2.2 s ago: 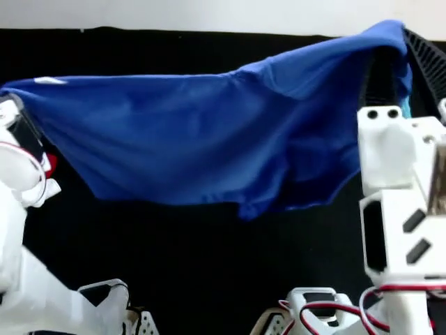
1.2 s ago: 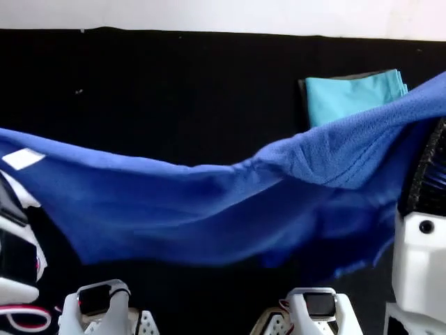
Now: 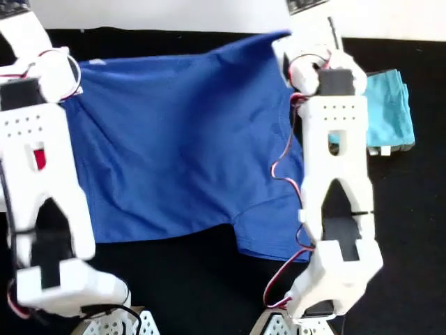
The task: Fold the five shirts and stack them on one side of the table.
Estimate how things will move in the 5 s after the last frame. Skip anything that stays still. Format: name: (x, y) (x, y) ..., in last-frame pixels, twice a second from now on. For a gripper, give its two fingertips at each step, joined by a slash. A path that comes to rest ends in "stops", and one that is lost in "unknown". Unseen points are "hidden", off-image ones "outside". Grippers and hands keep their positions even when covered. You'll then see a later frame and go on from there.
blue shirt: (192, 143) (195, 171) (197, 178) (199, 185) (201, 190) (201, 190) (196, 191) stops
left gripper: (64, 78)/(58, 80) (81, 122)/(75, 124) (87, 153)/(81, 155) (93, 184)/(88, 185) (96, 205)/(90, 206) (96, 213)/(79, 215) (82, 189)/(60, 192) (93, 166)/(70, 170) (85, 161)/(69, 164) (80, 152)/(64, 156) (96, 161)/(80, 164)
right gripper: (287, 40)/(295, 39) (280, 94)/(287, 93) (284, 138)/(291, 136) (288, 182)/(295, 179) (290, 209)/(297, 206) (287, 219)/(306, 213) (292, 198)/(316, 191) (272, 166)/(294, 160) (265, 145)/(283, 141) (267, 130)/(284, 127) (259, 140)/(277, 136)

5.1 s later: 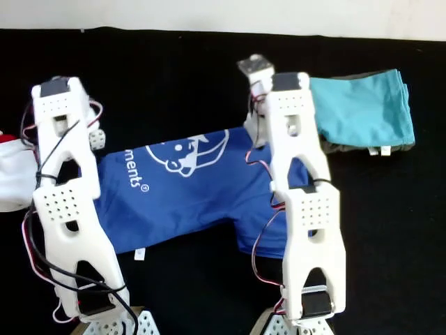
blue shirt: (195, 188) (193, 172) (190, 170) (190, 170) (190, 170) (190, 170) (190, 170) (190, 170) (190, 169) (187, 163) (185, 162)
left gripper: (99, 163)/(83, 166) (91, 150)/(75, 154) (78, 143)/(62, 147) (71, 143)/(55, 148) (88, 193)/(73, 194) (95, 204)/(84, 205) stops
right gripper: (258, 142)/(275, 137) (254, 131)/(272, 126) (256, 121)/(274, 117) (253, 118)/(272, 113) (243, 183)/(262, 173) (245, 226)/(262, 213) (247, 233)/(259, 222) (252, 226)/(257, 221) (265, 201)/(270, 197) (268, 155)/(274, 151) (270, 134)/(280, 130)

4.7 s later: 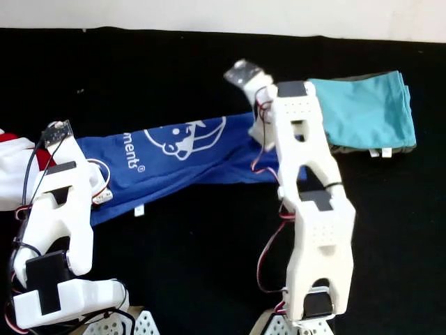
blue shirt: (185, 162) (185, 162) (184, 163) (184, 163) (184, 163) (185, 162) (175, 161) (168, 158) (202, 152) (223, 151) (224, 152)
left gripper: (96, 204)/(86, 205) (96, 204)/(86, 205) (95, 198)/(83, 202) (91, 176)/(68, 187) (95, 178)/(67, 187) (97, 177)/(73, 182) (84, 166)/(69, 169) (83, 151)/(76, 153) (174, 141)/(168, 140) (241, 140)/(234, 137) (250, 147)/(242, 143)
right gripper: (265, 140)/(271, 136) (274, 130)/(285, 126) (283, 126)/(300, 121) (294, 145)/(314, 139) (304, 156)/(323, 152) (311, 162)/(328, 160) (311, 188)/(325, 186) (310, 223)/(321, 221) (321, 241)/(330, 241) stops

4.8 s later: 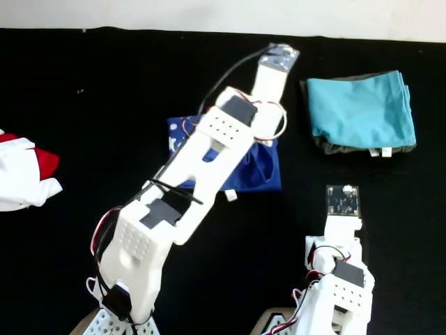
left gripper: (256, 143)/(250, 140) (240, 154)/(229, 148) (236, 166)/(221, 158) (274, 179)/(256, 168) (276, 167)/(259, 156) (272, 176)/(257, 166) (274, 170)/(258, 160) (222, 151)/(206, 145) (193, 169)/(179, 162) (166, 168)/(152, 163) (130, 188)/(118, 188)

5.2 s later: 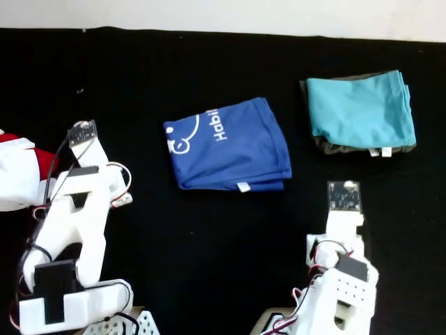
blue shirt: (226, 147) (226, 147) (226, 147) (226, 147) (225, 148) (223, 148) (220, 149) (226, 142) (255, 119) (309, 98) (351, 98)
right gripper: (322, 242)/(330, 242) (327, 215)/(337, 215) (323, 181)/(338, 181) (298, 144)/(321, 143) (276, 131)/(297, 129) (262, 134)/(277, 132) (247, 136)/(257, 135) (246, 126)/(254, 124) (270, 100)/(277, 99) (319, 79)/(326, 79) (367, 82)/(374, 83)

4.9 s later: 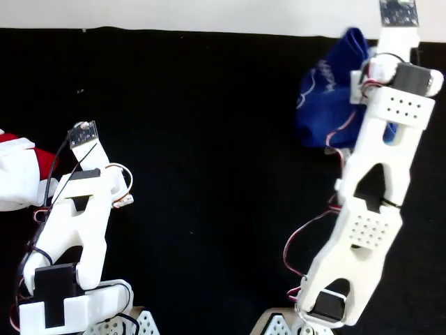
blue shirt: (348, 98) (359, 101) (363, 110) stops
white shirt: (21, 177) (21, 177) (21, 177) (21, 177) (21, 177) (21, 177) (28, 167) (40, 150) (69, 142) (144, 175) (132, 220)
left gripper: (116, 204)/(106, 206) (116, 204)/(106, 206) (116, 204)/(106, 206) (116, 204)/(106, 206) (80, 199)/(63, 205) (51, 195)/(29, 204) (52, 173)/(33, 181) (59, 139)/(46, 143) (68, 110)/(58, 112) (85, 122)/(68, 125) (93, 195)/(70, 195)
right gripper: (362, 80)/(369, 80) (386, 92)/(393, 93) (391, 91)/(406, 93) (373, 77)/(397, 79) (328, 108)/(351, 106) (309, 160)/(329, 155) (315, 182)/(332, 178) (320, 190)/(337, 187) (329, 197)/(345, 196) (337, 205)/(353, 204) (289, 205)/(309, 200)

